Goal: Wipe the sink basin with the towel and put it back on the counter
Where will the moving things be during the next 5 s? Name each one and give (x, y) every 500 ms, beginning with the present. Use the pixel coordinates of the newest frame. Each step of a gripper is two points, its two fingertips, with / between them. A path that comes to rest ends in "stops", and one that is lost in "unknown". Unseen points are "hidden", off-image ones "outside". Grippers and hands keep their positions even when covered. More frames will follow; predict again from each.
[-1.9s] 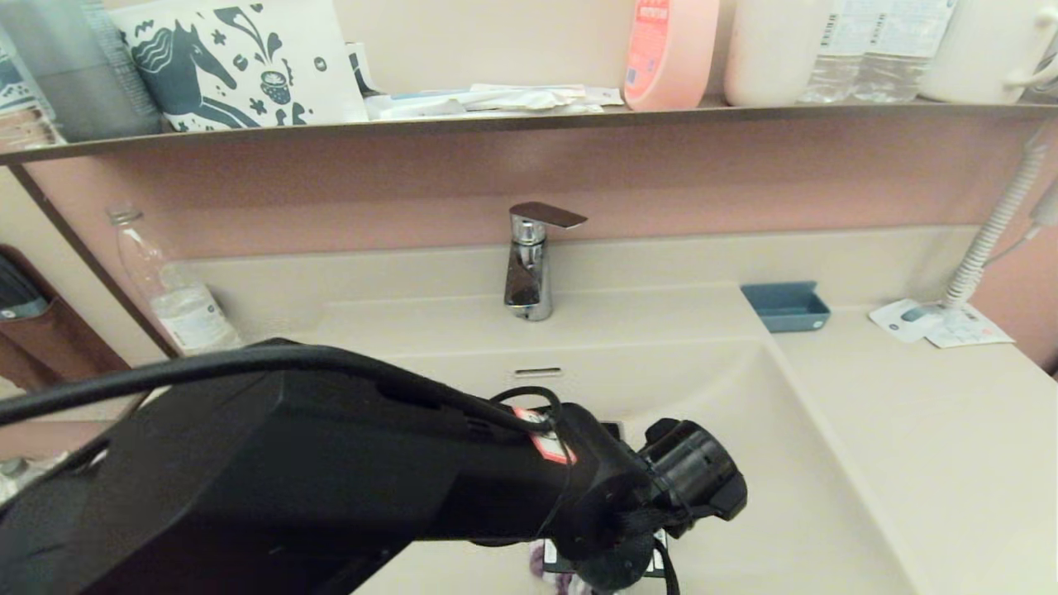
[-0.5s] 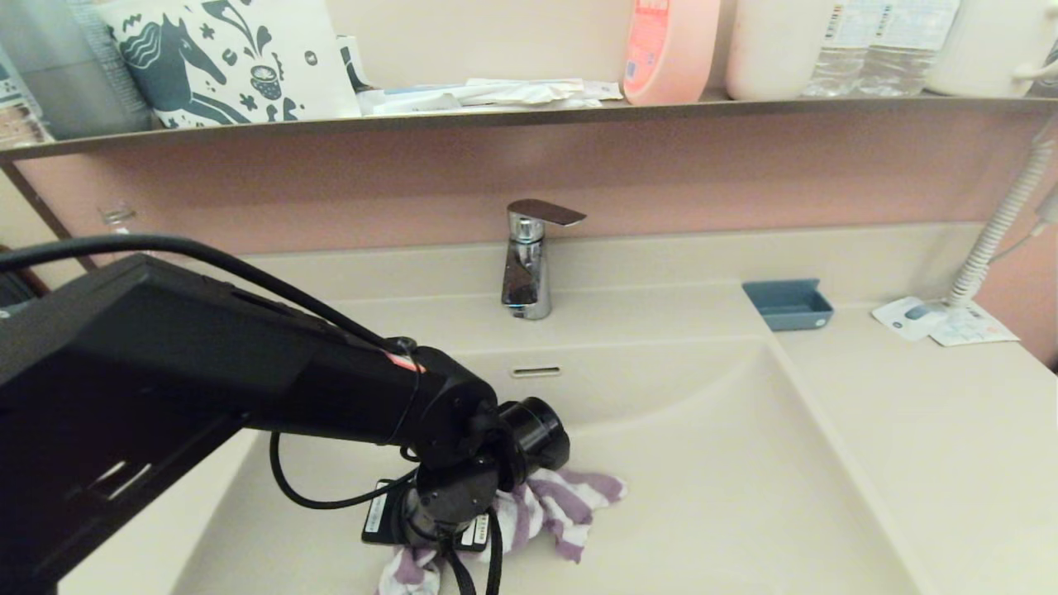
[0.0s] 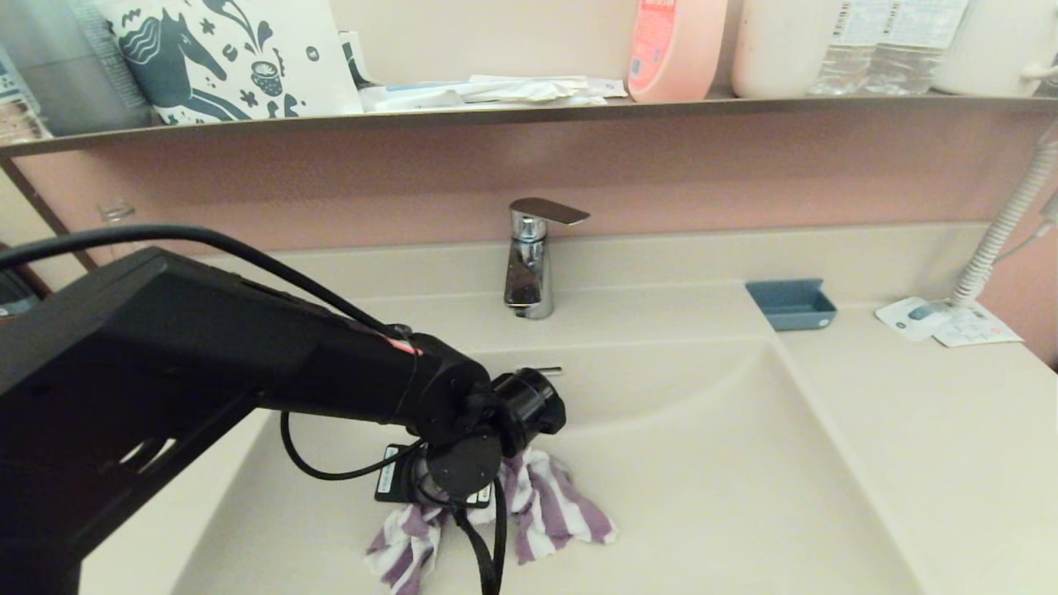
purple and white striped towel: (486, 514) (510, 495) (523, 501) (429, 532) (319, 526) (174, 444) hidden (69, 496) (82, 525) (90, 531) (93, 517)
robot's left gripper: (419, 488)/(424, 488) (475, 447)/(480, 447) (534, 459)/(539, 459) (458, 497)/(464, 498) (213, 469)/(223, 471) outside outside outside outside outside outside/(25, 474)

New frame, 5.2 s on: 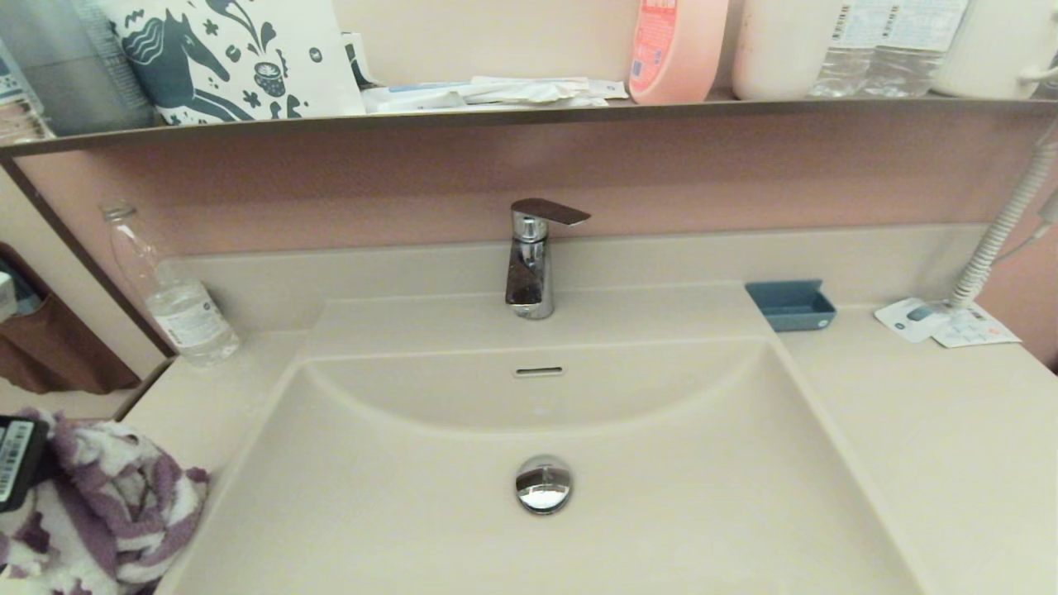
purple and white striped towel: (94, 509) (102, 511) (115, 512) (114, 512) (109, 511) (118, 513) (126, 515) (134, 517) (130, 516) (126, 516) (134, 517)
robot's left gripper: outside/(37, 471) outside/(63, 495) outside/(115, 494) outside/(68, 481) outside/(27, 468) outside outside (44, 506)/(46, 506) (112, 511)/(114, 511) (53, 544)/(56, 544) outside

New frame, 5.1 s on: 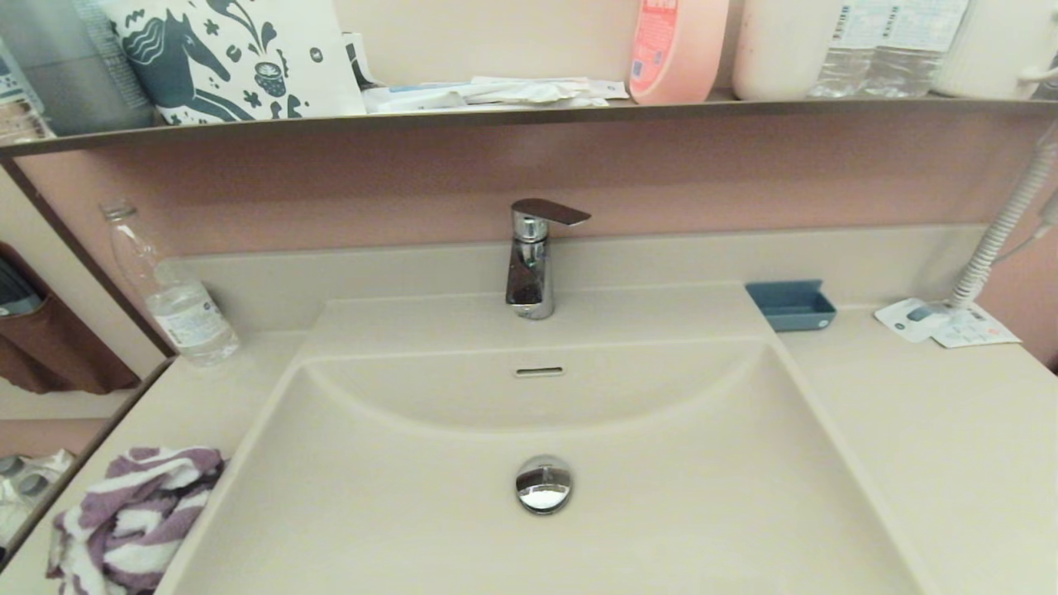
purple and white striped towel: (136, 517) (136, 517) (136, 517) (129, 518) (103, 529) stops
robot's left gripper: outside (40, 485)/(42, 484) (124, 506)/(126, 506) (134, 505)/(136, 504) (38, 570)/(40, 570) (19, 570)/(21, 569) (43, 522)/(45, 521) (81, 487)/(83, 487) outside outside outside

